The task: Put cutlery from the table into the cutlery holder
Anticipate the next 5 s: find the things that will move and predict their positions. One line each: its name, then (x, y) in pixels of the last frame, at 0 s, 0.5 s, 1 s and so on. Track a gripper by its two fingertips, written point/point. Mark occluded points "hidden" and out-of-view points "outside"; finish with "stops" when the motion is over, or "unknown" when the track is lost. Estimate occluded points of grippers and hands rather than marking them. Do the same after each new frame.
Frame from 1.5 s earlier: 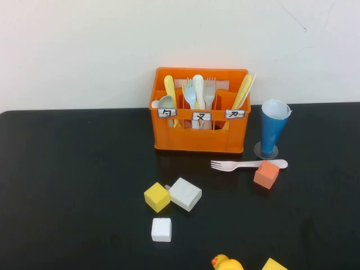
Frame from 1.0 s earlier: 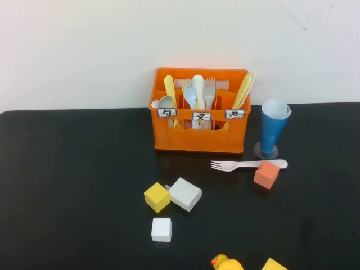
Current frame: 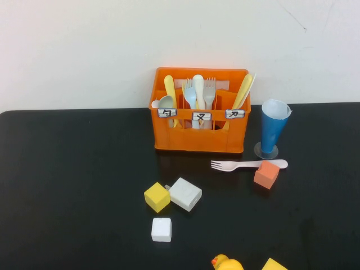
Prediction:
pale pink plastic fork: (249, 165) (249, 165) (249, 165) (249, 165) (249, 165) (249, 165) (249, 165) (249, 165) (250, 165) (250, 166) (256, 179)
orange cube: (267, 174) (267, 174) (267, 174) (267, 174) (267, 174) (267, 174) (267, 174) (268, 175) (268, 175) (268, 176) (274, 190)
robot's right gripper: outside outside outside outside outside (314, 158)/(314, 157) (258, 170)/(256, 151) (242, 174)/(243, 158) (243, 169)/(245, 153) (243, 175)/(245, 160) (251, 182)/(251, 177)

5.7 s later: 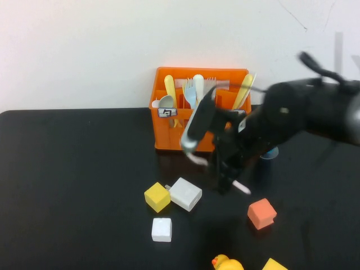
pale pink plastic fork: (217, 172) (226, 92) (207, 91) (190, 56) (197, 57) (197, 86) (195, 93) (192, 101) (191, 105) stops
robot's right gripper: (211, 169)/(213, 165) (230, 96)/(233, 94) (214, 90)/(216, 87) (187, 56)/(190, 53) (196, 54)/(199, 53) (195, 76)/(202, 73) (202, 55)/(211, 50) (265, 58)/(265, 58) outside outside outside

